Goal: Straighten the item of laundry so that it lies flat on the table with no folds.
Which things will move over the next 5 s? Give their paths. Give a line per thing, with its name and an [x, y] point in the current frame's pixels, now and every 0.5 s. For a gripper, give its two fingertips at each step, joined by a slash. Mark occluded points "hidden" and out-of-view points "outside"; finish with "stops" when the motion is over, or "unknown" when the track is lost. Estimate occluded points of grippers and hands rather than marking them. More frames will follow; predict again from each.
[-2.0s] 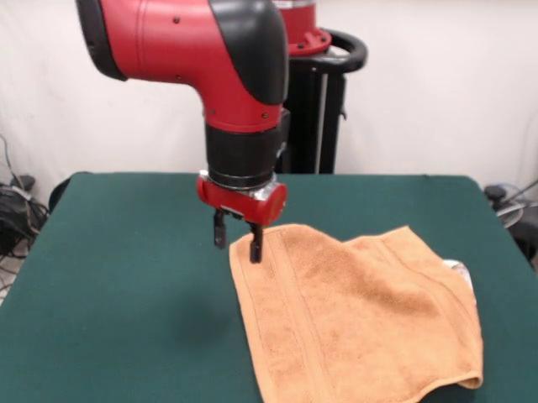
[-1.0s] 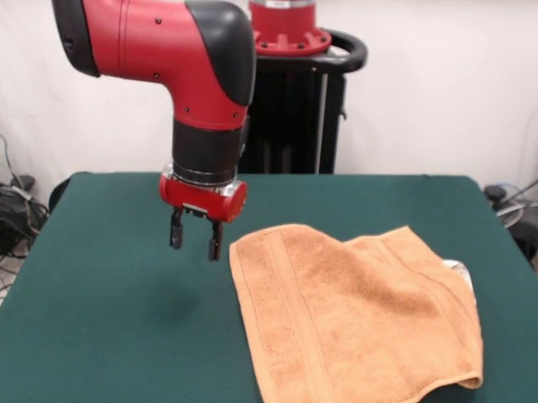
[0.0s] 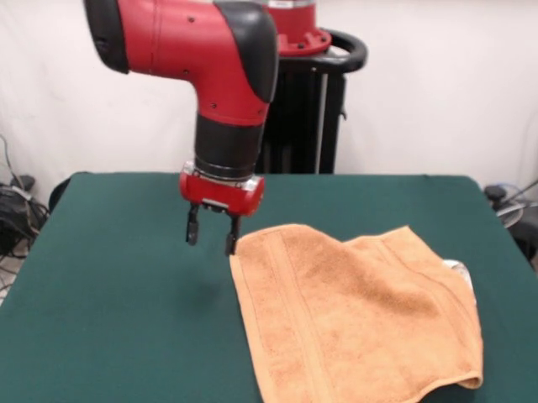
gripper: [226, 251]/[200, 244] [257, 247]/[230, 242] [267, 247]/[242, 245] [290, 249]/[265, 249] [307, 240]/[280, 240] [292, 243]/[266, 242] [287, 244]/[262, 243] [297, 251]/[271, 251] [288, 252]/[263, 252] [263, 251]/[238, 250] [263, 251]/[238, 249]

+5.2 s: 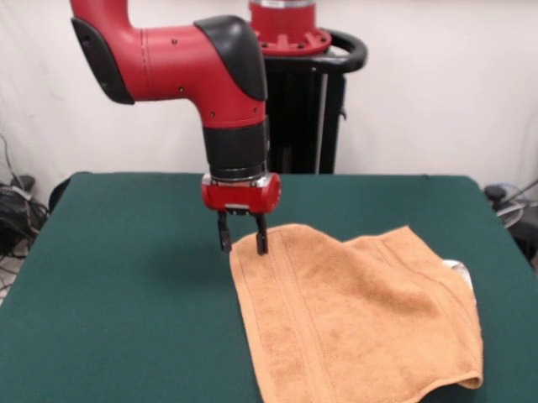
gripper: [263, 251]/[238, 250] [269, 262]/[244, 260] [268, 266]/[244, 265] [267, 265]/[243, 264] [268, 265]/[244, 263] [265, 265]/[240, 262] [258, 264]/[235, 263] [258, 265]/[235, 263] [251, 263]/[228, 261] [213, 245]/[191, 241] [214, 241]/[191, 237]

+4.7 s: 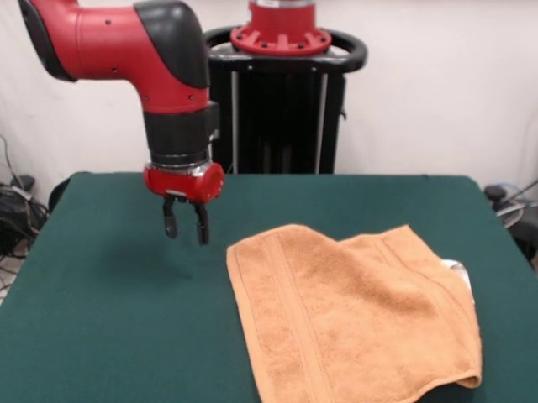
gripper: [205, 241]/[182, 237] [222, 240]/[198, 236] [226, 239]/[201, 235] [218, 243]/[194, 240] [231, 249]/[205, 247] [240, 252]/[214, 252] [257, 254]/[232, 255] [256, 252]/[231, 253] [252, 250]/[227, 250] [253, 249]/[228, 249] [247, 246]/[222, 246]

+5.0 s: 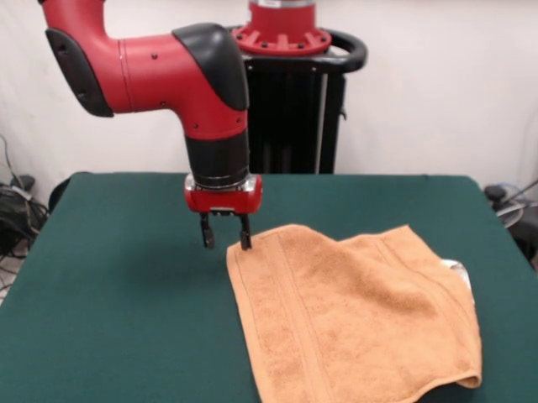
gripper: [247, 246]/[222, 246] [255, 250]/[230, 251] [269, 262]/[244, 263] [267, 262]/[241, 263] [255, 262]/[230, 262] [255, 262]/[230, 262] [255, 263]/[230, 263] [255, 263]/[230, 263] [244, 264]/[232, 264] [236, 265]/[236, 265] [236, 265]/[236, 265]

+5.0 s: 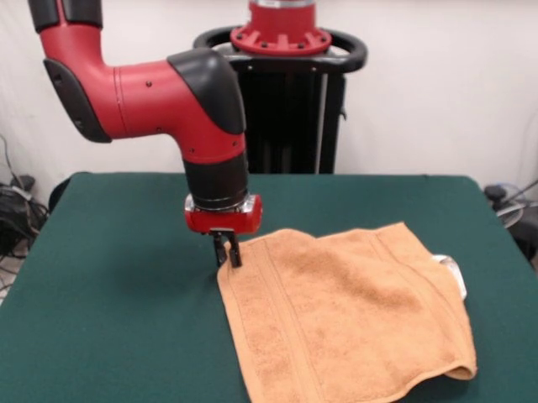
orange towel: [340, 315] [340, 315] [340, 315] [340, 315] [340, 315] [340, 315] [338, 314] [305, 308] [276, 303] [268, 300] [259, 296]
gripper: [236, 265]/[236, 265] [236, 265]/[236, 265] [236, 264]/[236, 264] [236, 264]/[236, 264] [236, 264]/[236, 264] [236, 264]/[236, 264] [234, 262]/[234, 262] [209, 255]/[209, 255] [167, 247]/[167, 247] [168, 238]/[168, 238] [161, 228]/[161, 228]

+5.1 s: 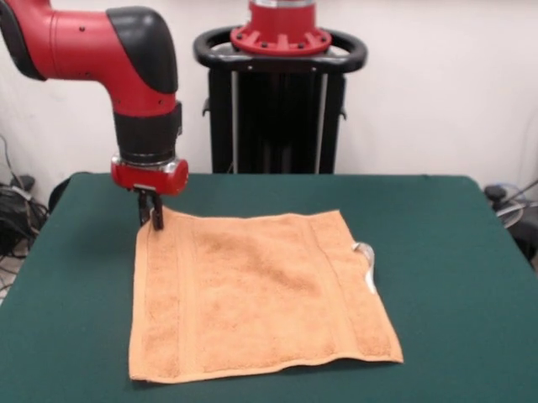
orange towel: [257, 295] [248, 290] [241, 288] stops
gripper: [158, 227]/[158, 227] [148, 225]/[148, 225] [150, 220]/[133, 216] [149, 216]/[127, 210] [150, 214]/[128, 208] [169, 217]/[146, 213] [205, 219]/[182, 217] [237, 215]/[213, 215] [262, 200]/[237, 200] [268, 192]/[243, 193] [263, 191]/[238, 192]

